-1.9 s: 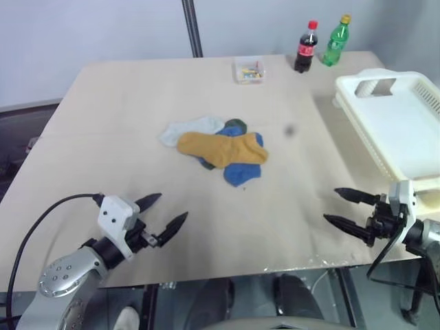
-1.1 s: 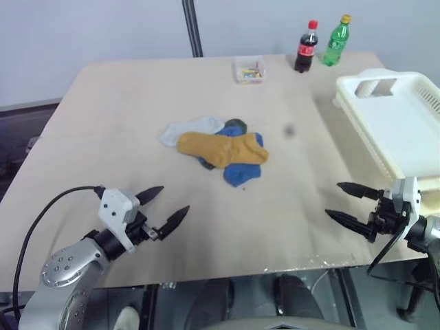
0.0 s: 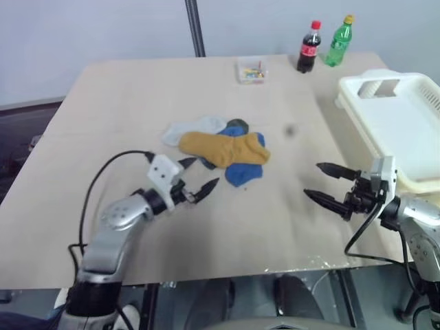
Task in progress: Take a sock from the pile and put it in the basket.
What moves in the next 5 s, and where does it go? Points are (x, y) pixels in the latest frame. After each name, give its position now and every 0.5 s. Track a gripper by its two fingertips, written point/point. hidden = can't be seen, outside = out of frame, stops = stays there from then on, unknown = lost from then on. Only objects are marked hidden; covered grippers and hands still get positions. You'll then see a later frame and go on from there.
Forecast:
mustard yellow sock: (208, 147) (208, 147) (217, 152) (249, 168) (278, 178) (288, 188) (289, 190) (288, 198) (280, 209) (277, 216) (272, 214)
left gripper: (197, 158)/(219, 178) (228, 155)/(243, 173) (234, 168)/(238, 171) (272, 183)/(274, 186) (296, 184)/(301, 189) (255, 171)/(267, 186) (230, 179)/(240, 196) (219, 186)/(230, 203) stops
right gripper: (316, 164)/(303, 190) (318, 173)/(305, 198) (320, 173)/(306, 197) (319, 174)/(304, 199) (318, 175)/(304, 199) (319, 182)/(303, 203) (277, 165)/(264, 188) (262, 181)/(257, 192) (252, 195)/(249, 206) (247, 200)/(244, 215) (251, 197)/(249, 226)

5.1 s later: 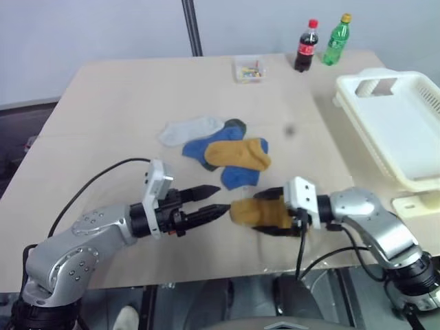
mustard yellow sock: (271, 214) (271, 214) (270, 204) (269, 199) stops
mustard yellow sock: (236, 153) (236, 153) (236, 153) (236, 153) (234, 153) (241, 156) (258, 163) (257, 164) (255, 164) (258, 180) (267, 195)
left gripper: (221, 188)/(231, 206) (221, 190)/(232, 207) (219, 180)/(230, 197) (209, 166)/(222, 182) (206, 167)/(220, 183) (210, 164)/(223, 177) (219, 157)/(230, 165) (228, 157)/(239, 164) (225, 161)/(228, 163) (228, 190)/(232, 192) (242, 215)/(246, 218)
right gripper: (253, 196)/(251, 228) (289, 206)/(291, 236) (290, 178)/(287, 204) (273, 153)/(263, 166) (265, 161)/(263, 164) (271, 165)/(269, 167) (287, 170)/(286, 173) (284, 173)/(283, 175) (284, 173)/(283, 176) (290, 168)/(289, 171) (292, 177)/(291, 180)

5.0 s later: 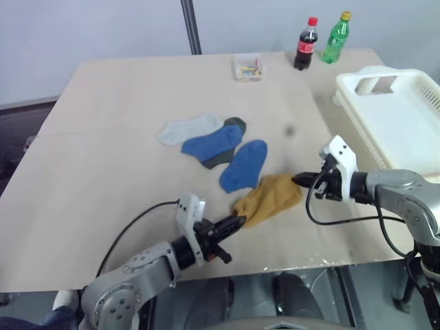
mustard yellow sock: (267, 195) (265, 197) (263, 196) (263, 196) (258, 199) (259, 200) (260, 201) (261, 201) (261, 201) (263, 200) (271, 197)
left gripper: (242, 215)/(246, 218) (235, 213)/(239, 216) (232, 198)/(236, 201) (229, 199)/(233, 201) (221, 197)/(226, 200) (222, 199)/(229, 203) (222, 200)/(231, 206) (215, 196)/(239, 210) (228, 215)/(249, 222) (245, 211)/(259, 214) (259, 200)/(270, 209)
right gripper: (292, 177)/(291, 180) (297, 191)/(296, 194) (292, 205)/(291, 208) (302, 197)/(289, 208) (297, 180)/(286, 195) (291, 181)/(281, 196) (285, 185)/(275, 200) (280, 187)/(270, 203) (280, 186)/(271, 201) stops

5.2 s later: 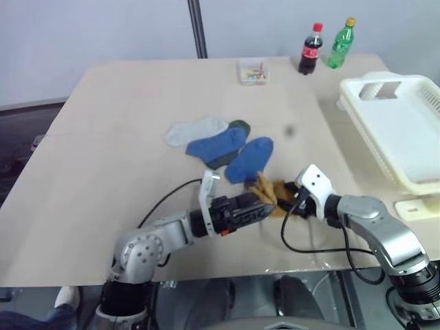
mustard yellow sock: (276, 199) (283, 196) (284, 196) (283, 198) (281, 201) (297, 181) (362, 131) (410, 118) (415, 123) stops
mustard yellow sock: (274, 195) (283, 193) (284, 194) (283, 196) (281, 199) (297, 180) (362, 130) (410, 117) (415, 122) stops
left gripper: (265, 196)/(275, 206) (275, 195)/(287, 208) (275, 197)/(288, 211) (262, 194)/(277, 212) (246, 185)/(261, 211) (247, 168)/(263, 198) (257, 142)/(277, 173) (264, 141)/(285, 170) (261, 143)/(282, 172) (256, 146)/(277, 174) (239, 152)/(262, 177)
right gripper: (284, 184)/(274, 200) (307, 168)/(295, 183) (309, 171)/(292, 186) (303, 180)/(284, 197) (294, 191)/(281, 203) (303, 181)/(298, 184) (365, 132)/(363, 135) (412, 119)/(410, 122) (420, 120)/(415, 128) (425, 111)/(415, 128) (379, 124)/(367, 139)

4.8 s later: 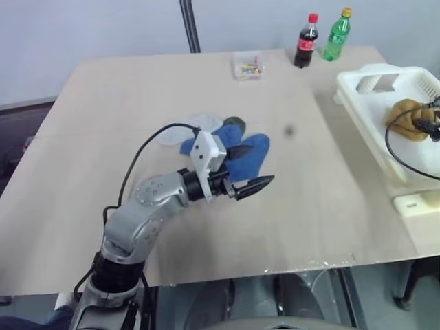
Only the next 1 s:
left gripper: (254, 147)/(275, 177) (216, 159)/(242, 178) (184, 187)/(211, 204)
right gripper: (426, 106)/(412, 122) (309, 151)/(300, 166) (309, 184)/(302, 201)

